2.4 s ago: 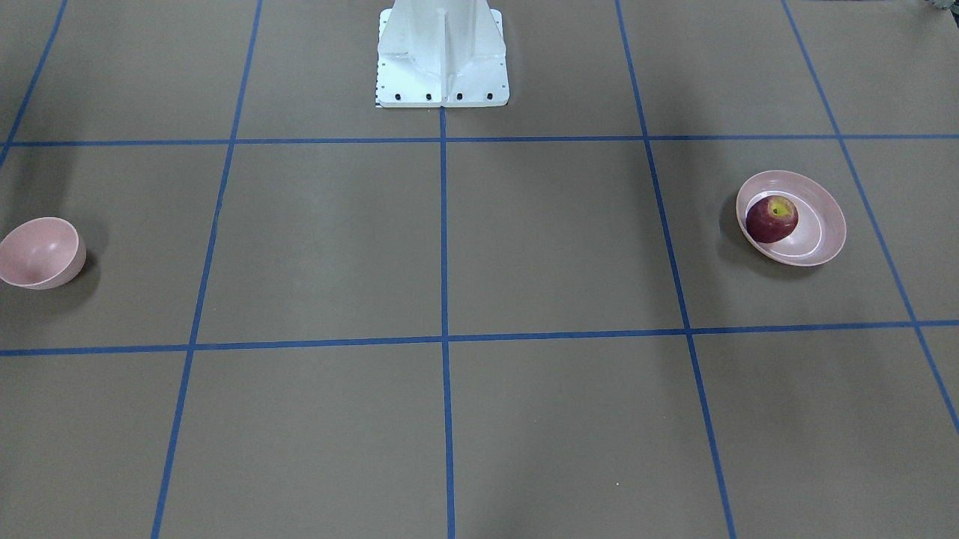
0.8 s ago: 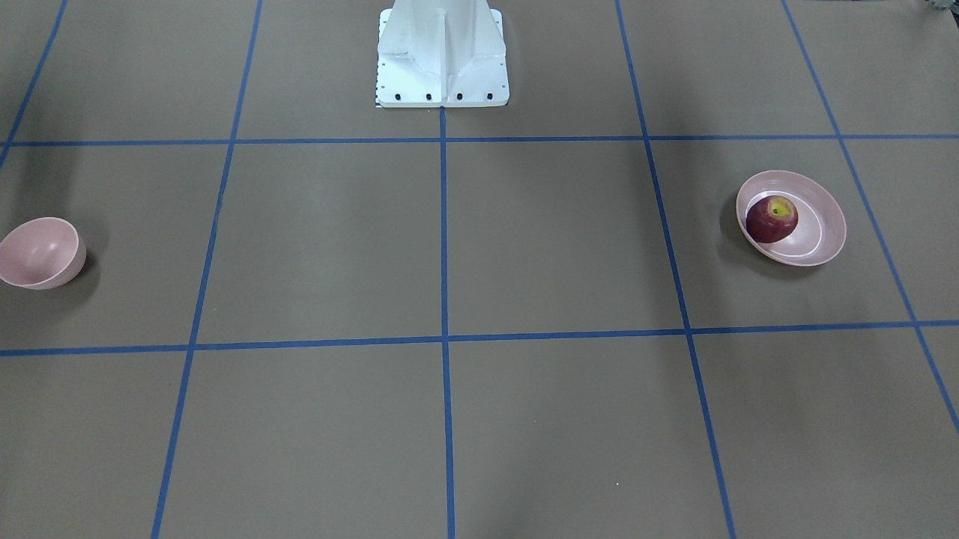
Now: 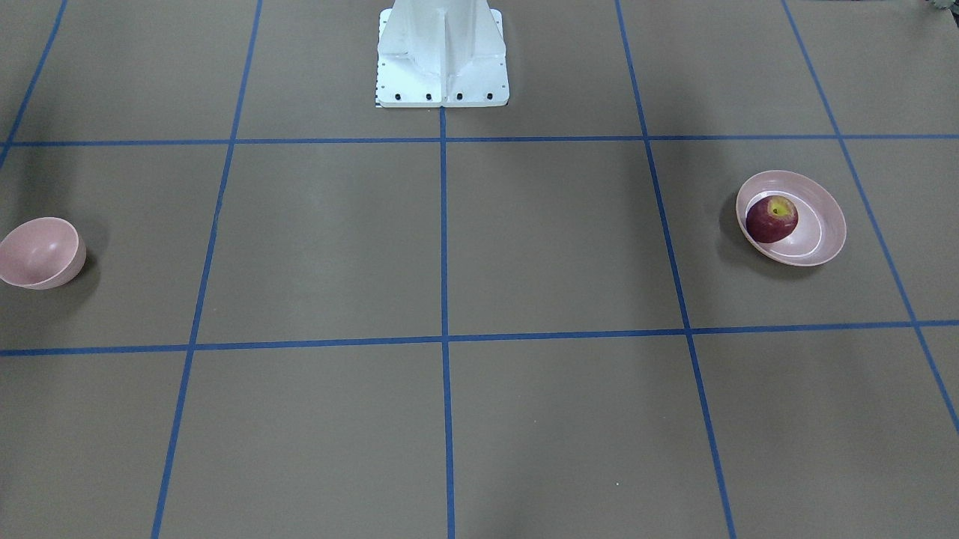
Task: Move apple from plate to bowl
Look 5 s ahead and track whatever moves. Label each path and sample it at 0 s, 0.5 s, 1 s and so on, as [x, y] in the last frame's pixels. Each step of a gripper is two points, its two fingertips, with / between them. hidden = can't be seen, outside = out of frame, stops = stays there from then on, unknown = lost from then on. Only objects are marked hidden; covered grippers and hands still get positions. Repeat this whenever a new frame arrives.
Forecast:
small pink bowl: [42, 253] [42, 253] [42, 253] [42, 252] [43, 250] [43, 248] [43, 253] [63, 263] [143, 274] [199, 273] [236, 263]
robot's left gripper: outside outside outside outside outside outside outside/[928, 195] [893, 201]/[843, 201] [847, 204]/[798, 207] [816, 206]/[767, 209] [803, 209]/[754, 211]
robot's right gripper: outside outside [3, 241]/outside [29, 249]/outside [36, 251]/[0, 262] [28, 254]/[26, 255] [16, 262]/[15, 263] [35, 268]/[34, 268] [119, 275]/[117, 275] [191, 267]/[189, 267] [228, 255]/[226, 255]

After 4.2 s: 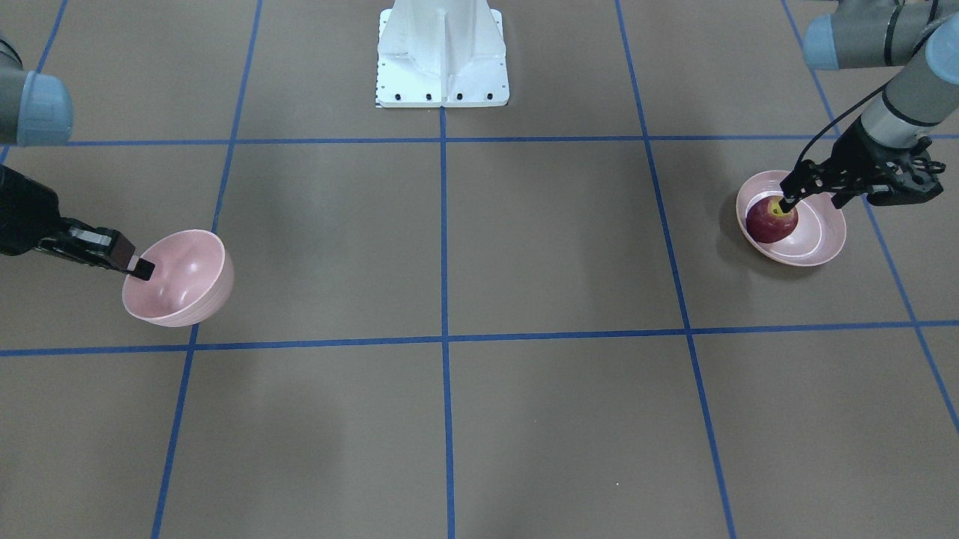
small pink bowl: [178, 279] [216, 269] [253, 259] [290, 249] [298, 246] [303, 242] [341, 251] [388, 267] [407, 282] [426, 297] [432, 301]
red apple: [772, 219] [772, 219] [772, 219] [772, 219] [772, 205] [772, 191] [765, 178] [756, 169] [746, 168] [736, 167] [654, 179]
robot's left gripper: [831, 205]/[782, 209] [809, 207]/[760, 210] [801, 210]/[753, 213] [799, 218]/[751, 221] [796, 229]/[752, 232] [791, 208]/[753, 209] [784, 182]/[744, 184] [780, 179]/[739, 181] [779, 180]/[738, 182] [766, 177]/[724, 181] [706, 179]/[663, 188]
robot's right gripper: [155, 273]/[153, 273] [210, 262]/[208, 262] [243, 251]/[241, 251] [267, 242]/[264, 242] [273, 240]/[271, 240] [272, 238]/[270, 238] [303, 236]/[301, 236] [368, 268]/[366, 268] [402, 288]/[400, 288] [406, 290]/[401, 289] [428, 288]/[387, 285]

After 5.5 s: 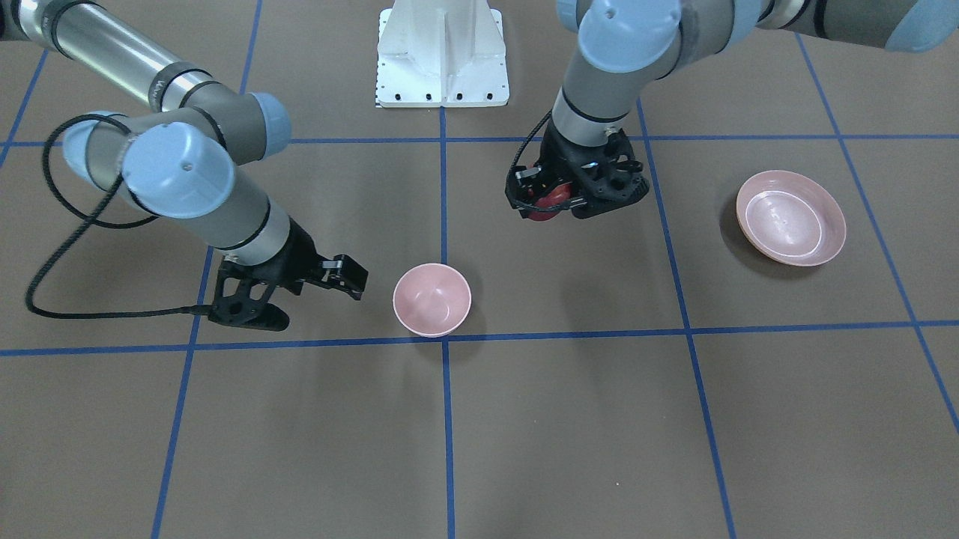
red apple: [545, 196] [467, 255] [449, 273] [439, 286] [433, 297] [431, 302] stops
robot's left gripper: [573, 200]/[530, 213] [494, 247]/[450, 262] [474, 282]/[431, 297] [468, 290]/[425, 303] [454, 296]/[412, 309] [452, 302]/[410, 316] [460, 300]/[406, 316] [549, 286]/[488, 292] [764, 284]/[695, 279] outside/[891, 241] outside
robot's right gripper: [361, 295]/[306, 291] [213, 306]/[151, 308] [167, 308]/[103, 311] [162, 309]/[99, 311] [161, 308]/[97, 311] [159, 307]/[95, 310] [151, 311]/[85, 314] [100, 314]/[30, 317] outside outside outside

